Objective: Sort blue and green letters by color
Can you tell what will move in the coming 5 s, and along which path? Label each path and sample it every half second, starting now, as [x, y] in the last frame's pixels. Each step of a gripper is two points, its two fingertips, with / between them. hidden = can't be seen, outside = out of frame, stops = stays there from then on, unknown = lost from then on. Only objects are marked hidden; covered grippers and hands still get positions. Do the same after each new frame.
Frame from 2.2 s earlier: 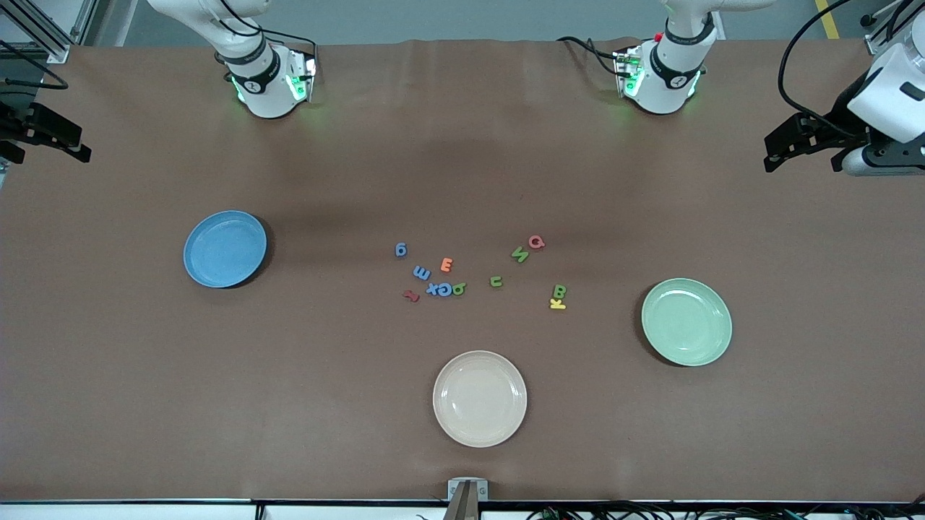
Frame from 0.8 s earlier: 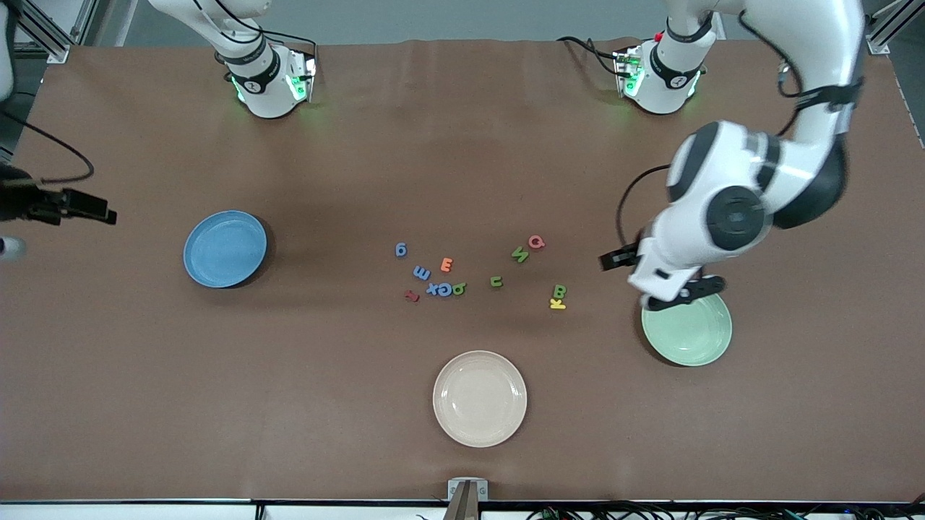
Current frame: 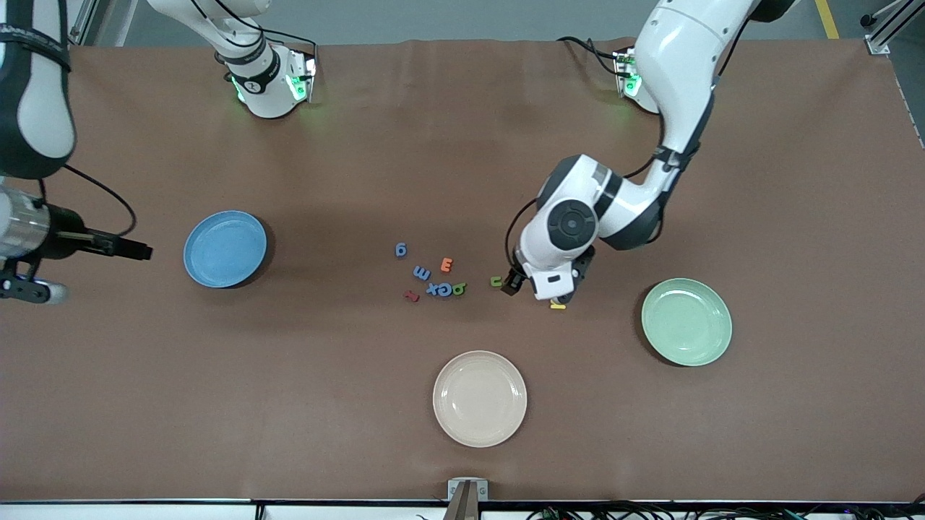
robot's left gripper: [508, 282]/[525, 249] [478, 284]/[480, 252] [468, 285]/[467, 257] [461, 292]/[461, 266] [460, 294]/[459, 271] [459, 294]/[459, 274] [459, 291]/[458, 280] [475, 292]/[476, 281] [559, 289]/[563, 278] [648, 294]/[656, 285] [671, 304]/[680, 297]
robot's right gripper: [105, 244]/[152, 255] [199, 255]/[232, 285] [230, 267]/[257, 299] [247, 278]/[272, 312] [271, 281]/[292, 316] [305, 282]/[322, 318] [338, 278]/[354, 315] [369, 279]/[382, 314] [401, 280]/[408, 314] [432, 287]/[434, 315] [437, 286]/[439, 314]

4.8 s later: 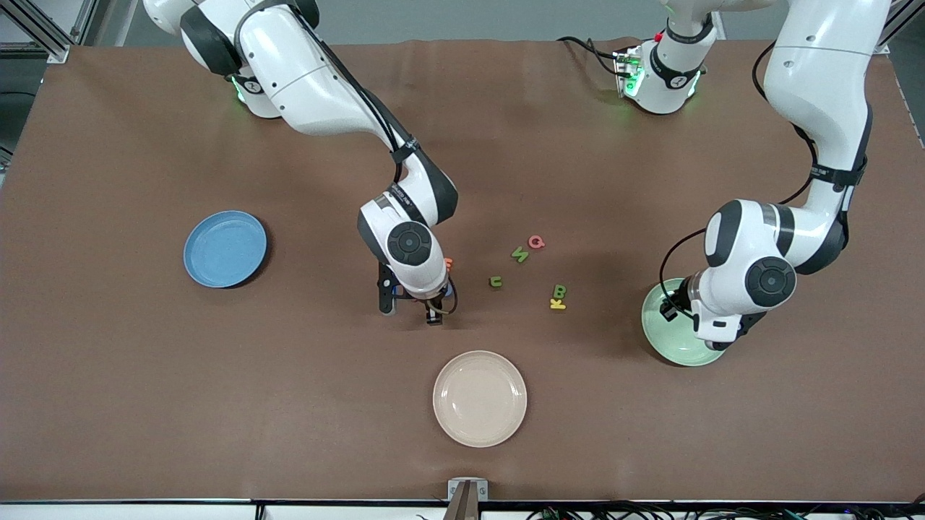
blue letter G: [444, 290] hidden hidden hidden hidden hidden hidden [288, 285] hidden [243, 257] [244, 258]
robot's left gripper: [668, 301]/[677, 293] [666, 311]/[687, 297] [629, 311]/[662, 290] [557, 285]/[588, 264] [515, 282]/[540, 261] [493, 281]/[508, 262] [489, 285]/[500, 266] [492, 282]/[499, 270] [497, 289]/[502, 279] [558, 292]/[563, 282] [638, 294]/[645, 285]
robot's right gripper: [436, 288]/[438, 315] [441, 283]/[443, 310] [443, 278]/[446, 305] [443, 279]/[446, 304] [445, 285]/[446, 298] [420, 283]/[423, 296] [350, 290]/[357, 304] [268, 273]/[279, 283] [226, 256]/[238, 261] [224, 246]/[239, 251] [219, 247]/[254, 256]

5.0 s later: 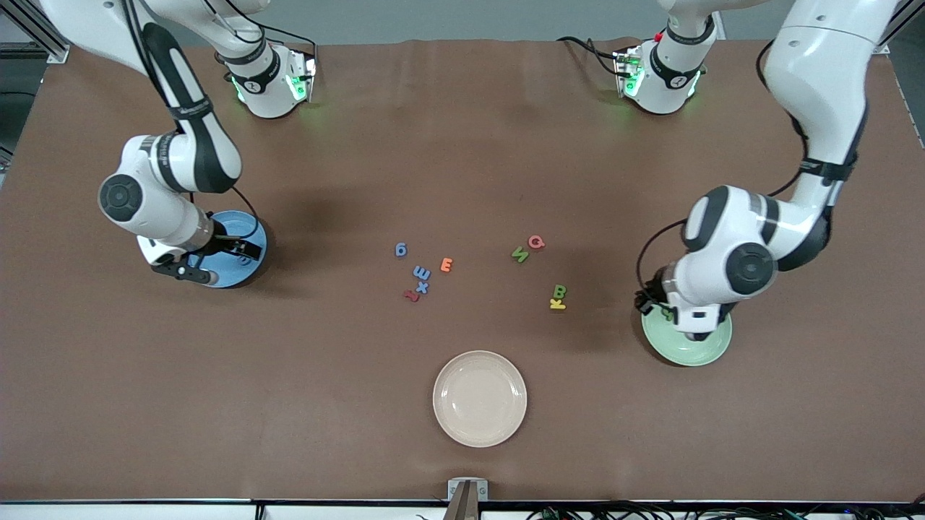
robot's left gripper: [641, 294]/[648, 285] [696, 290]/[705, 284] [694, 295]/[707, 287] [675, 302]/[707, 282] [601, 289]/[631, 264] [571, 280]/[603, 260] [563, 271]/[596, 261] [564, 268]/[593, 267] [554, 271]/[581, 274] [546, 276]/[571, 280] [547, 280]/[569, 284]
robot's right gripper: [221, 248]/[256, 256] [294, 258]/[330, 269] [372, 268]/[403, 280] [415, 270]/[440, 281] [416, 275]/[440, 285] [416, 280]/[440, 290] [417, 283]/[438, 292] [422, 288]/[431, 292] [395, 286]/[404, 290] [309, 281]/[320, 283] [235, 259]/[245, 258]

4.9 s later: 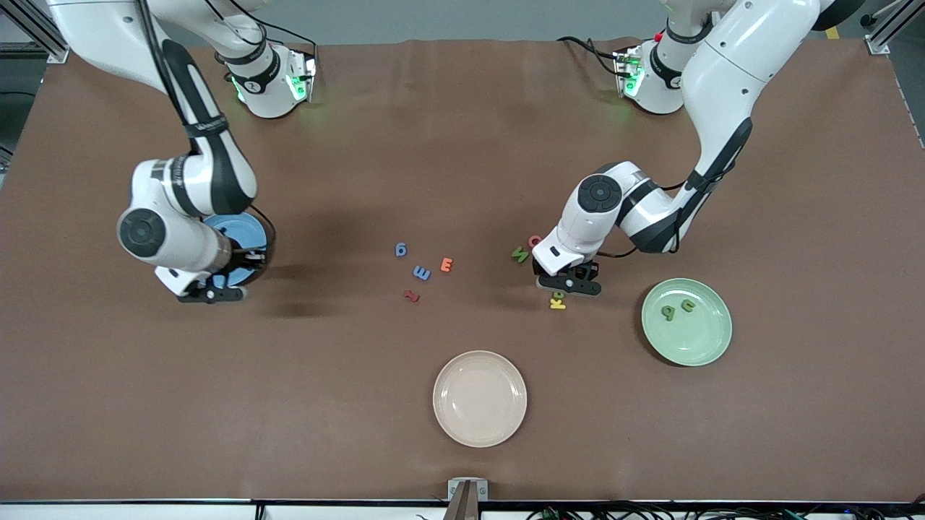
green letter B: [559, 292] hidden hidden hidden hidden [628, 300] [680, 303] [709, 310] [707, 322] stops
robot's left gripper: [546, 279]/[569, 283] [551, 281]/[572, 285] [552, 283]/[572, 287] [555, 286]/[569, 289] [563, 289]/[574, 291] [632, 293]/[644, 295] [681, 294]/[692, 297] [709, 303]/[721, 307] [698, 302]/[733, 315] [662, 296]/[701, 308] [585, 276]/[624, 281]
robot's right gripper: [247, 264]/[257, 264] [219, 251]/[232, 249] [210, 249]/[246, 247] [277, 251]/[314, 255] [351, 251]/[387, 257] [398, 265]/[422, 270] [407, 267]/[432, 275] [410, 264]/[435, 272] [412, 266]/[435, 274] [413, 270]/[434, 278] [416, 273]/[430, 278]

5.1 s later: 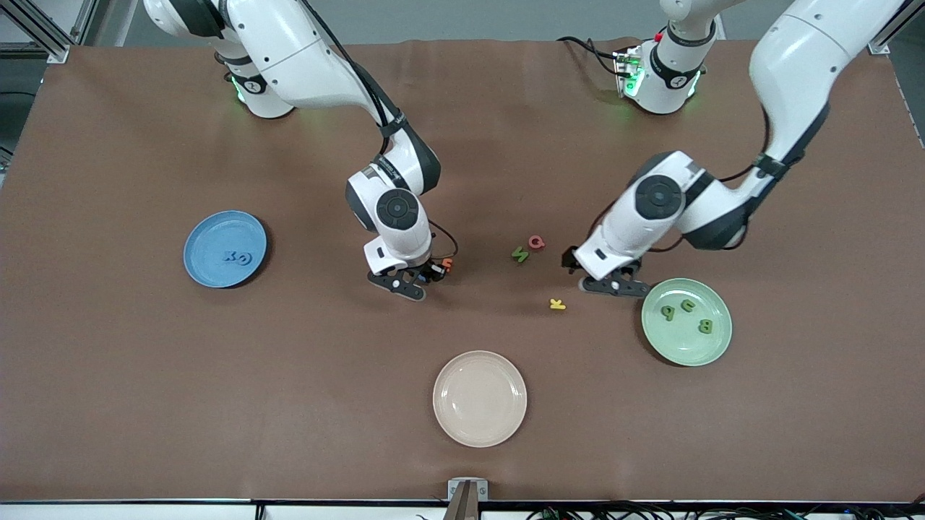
robot's left gripper: [574, 270]/[613, 274] [529, 247]/[561, 246] [515, 252]/[540, 244] [508, 252]/[527, 239] [507, 259]/[524, 245] [507, 259]/[523, 245] [510, 259]/[523, 249] [517, 264]/[526, 255] [546, 282]/[555, 272] [594, 292]/[605, 283] [637, 302]/[649, 294]
robot's right gripper: [414, 273]/[428, 278] [365, 271]/[381, 276] [277, 258]/[294, 259] [212, 242]/[229, 240] [188, 233]/[216, 230] [208, 234]/[246, 234] [289, 230]/[327, 231] [356, 232]/[393, 232] [383, 234]/[417, 232] [389, 240]/[421, 238] [392, 245]/[417, 243]

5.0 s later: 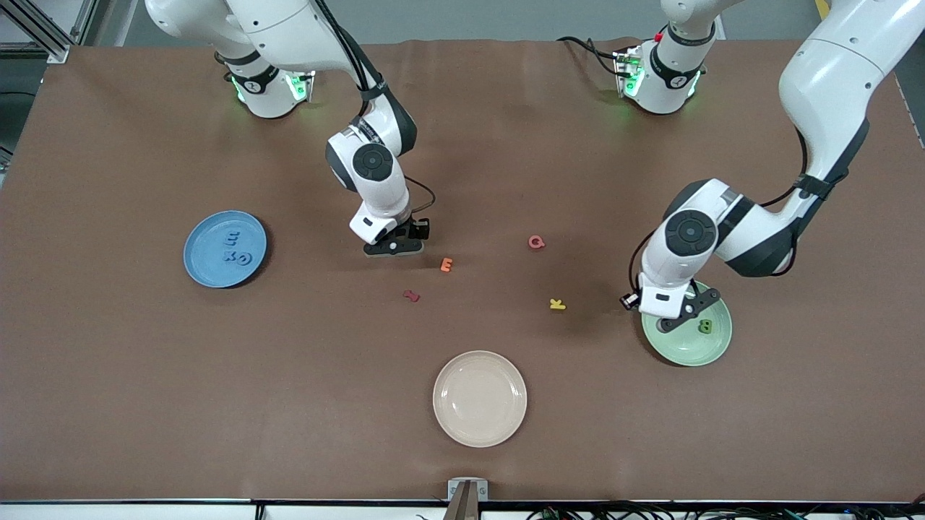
robot's left gripper: [638, 302]/[650, 294] [662, 304]/[675, 296] [668, 303]/[680, 296] [664, 305]/[675, 297] [663, 306]/[676, 298] [660, 312]/[692, 293] [664, 315]/[702, 298] [650, 320]/[694, 307] [622, 311]/[668, 299] [692, 291]/[744, 280] [777, 222]/[836, 212]
robot's right gripper: [392, 245]/[417, 243] [396, 250]/[412, 249] [394, 251]/[405, 250] [323, 267]/[334, 266] [239, 250]/[250, 247] [221, 232]/[242, 228] [207, 234]/[244, 225] [158, 237]/[202, 229] [94, 231]/[148, 227] [60, 238]/[118, 236] [44, 237]/[104, 236]

